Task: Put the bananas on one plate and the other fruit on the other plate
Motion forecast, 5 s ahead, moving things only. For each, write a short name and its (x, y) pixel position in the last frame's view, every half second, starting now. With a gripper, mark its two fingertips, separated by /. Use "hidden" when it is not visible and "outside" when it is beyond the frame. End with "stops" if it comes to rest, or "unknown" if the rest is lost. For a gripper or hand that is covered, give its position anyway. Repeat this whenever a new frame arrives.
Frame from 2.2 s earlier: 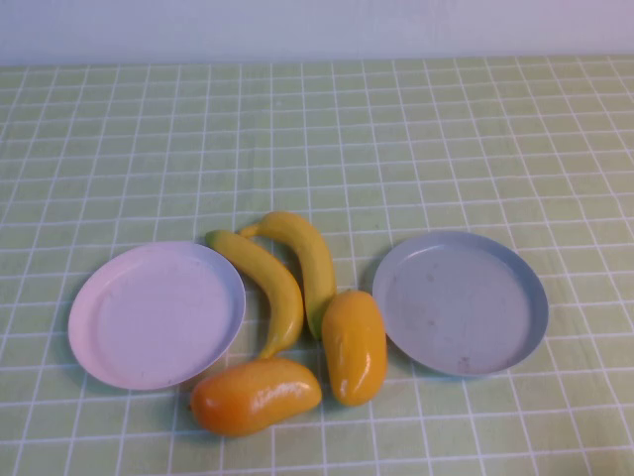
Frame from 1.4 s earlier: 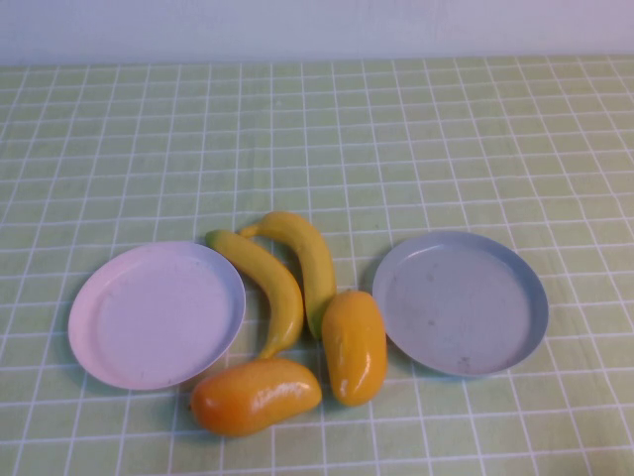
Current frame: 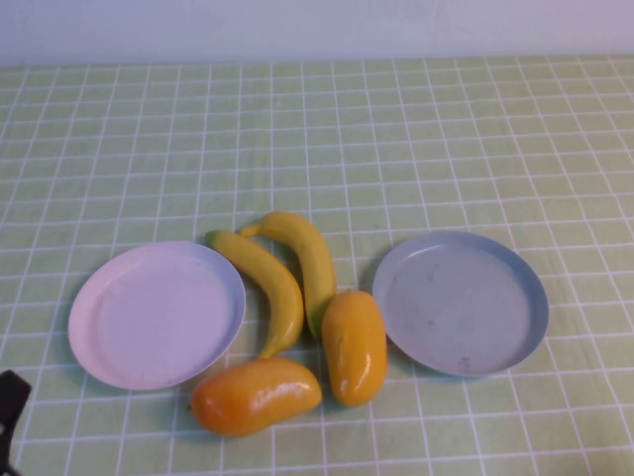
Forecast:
red-orange mango: (256, 396) (256, 396) (256, 396) (256, 396) (256, 396) (256, 396) (256, 397) (232, 373) (157, 331) (108, 303) (129, 298)
robot's left gripper: (12, 390)/(12, 390) (106, 342)/(106, 342) (204, 349)/(204, 349) (261, 374)/(269, 393) (254, 354)/(272, 426) (265, 348)/(279, 418) (265, 362)/(276, 429) (256, 368)/(267, 424) (108, 283)/(156, 311) (99, 278)/(148, 294) (104, 265)/(162, 281)

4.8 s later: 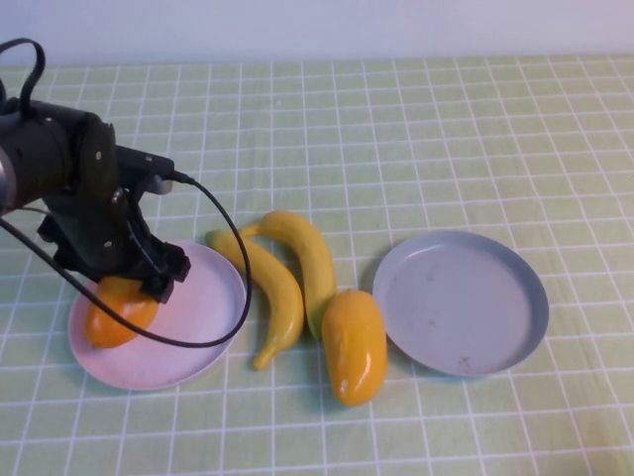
yellow mango: (354, 346) (354, 346) (354, 346) (354, 346) (356, 344) (357, 339) (352, 338) (296, 317) (227, 291) (187, 287) (193, 315)
gray plate: (460, 302) (460, 302) (460, 302) (460, 302) (467, 301) (479, 298) (484, 297) stops
robot's left gripper: (111, 277)/(161, 293) (123, 253)/(183, 263) (323, 291)/(376, 321) (336, 327)/(397, 350) (327, 345)/(386, 368) (338, 345)/(394, 366) (333, 350)/(380, 375) (316, 248)/(365, 280) (164, 279)/(214, 305) (163, 297)/(211, 316) (150, 312)/(211, 339)

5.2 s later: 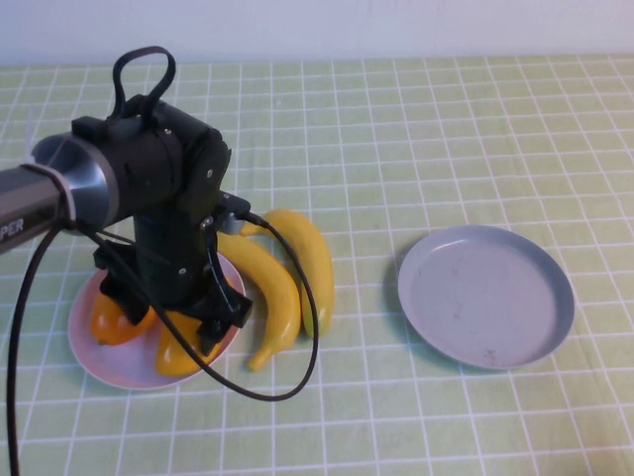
robot's left gripper: (144, 318)/(204, 345) (168, 262)/(169, 263) (88, 306)/(88, 306) (78, 310)/(79, 310) (15, 336)/(15, 336) outside outside stops
robot's right gripper: outside outside outside outside outside outside outside outside outside outside (632, 302)/(632, 302)

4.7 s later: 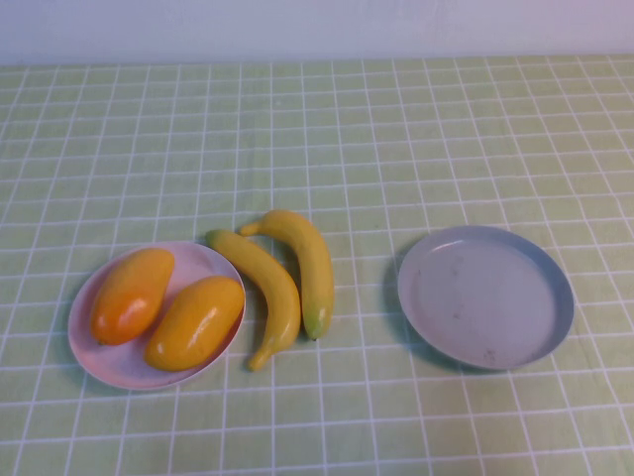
yellow banana: (308, 259) (308, 259) (308, 259) (308, 259) (314, 251) (341, 216) (422, 227) (524, 273) (524, 287) stops
robot's right gripper: outside (557, 294)/(557, 294) (325, 269)/(339, 263) (285, 239)/(329, 226) (292, 253)/(329, 240) (296, 244)/(321, 234) (423, 208)/(456, 203) (503, 265)/(535, 267) (505, 284)/(536, 286) (489, 263)/(537, 266) (304, 263)/(349, 254)

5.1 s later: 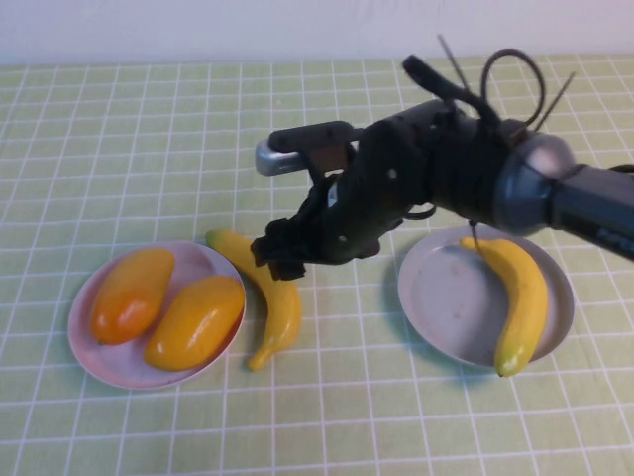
yellow banana: (273, 287) (279, 284) (287, 270) (411, 249) (474, 266) (482, 274) (473, 285) stops
robot's right gripper: (280, 268)/(324, 256) (267, 296)/(305, 280) (278, 283)/(304, 271) (398, 263)/(429, 262) (465, 278)/(497, 276) (473, 285)/(504, 276) (466, 305)/(505, 294) (504, 263)/(513, 260) (581, 364)/(582, 364) (571, 344)/(571, 344) outside

